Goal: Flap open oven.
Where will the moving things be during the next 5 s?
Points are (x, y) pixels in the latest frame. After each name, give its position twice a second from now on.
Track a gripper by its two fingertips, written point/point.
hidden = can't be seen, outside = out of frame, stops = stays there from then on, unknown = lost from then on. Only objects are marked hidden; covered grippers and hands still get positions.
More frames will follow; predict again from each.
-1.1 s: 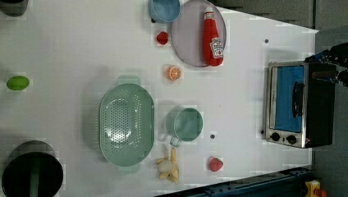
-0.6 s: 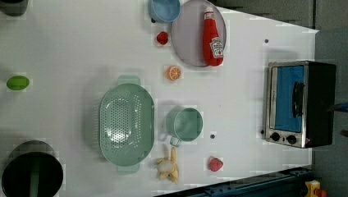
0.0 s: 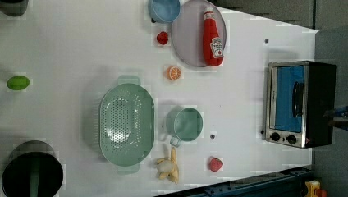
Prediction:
blue oven door with black handle: (289, 99) (289, 99) (289, 99) (289, 99) (289, 99) (289, 99) (289, 99) (288, 99) (281, 98) (271, 98) (265, 98)
black robot gripper: (324, 114)/(328, 124) (328, 109)/(330, 115) (330, 105)/(330, 108) (325, 103)/(325, 106) (313, 100)/(313, 102) (301, 100)/(301, 103) (296, 100)/(296, 103) (292, 99)/(292, 102) (277, 97)/(277, 100) (258, 95)/(258, 98) (250, 95)/(250, 98)

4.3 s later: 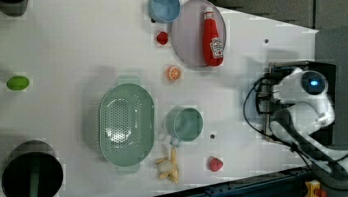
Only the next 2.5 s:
blue oven door with black handle: (272, 98) (267, 98) (262, 98) stops
black robot gripper: (261, 95)/(261, 98) (253, 95)/(253, 98) (245, 95)/(245, 98) (242, 90)/(243, 93) (262, 81)/(263, 86) (290, 73)/(291, 80)

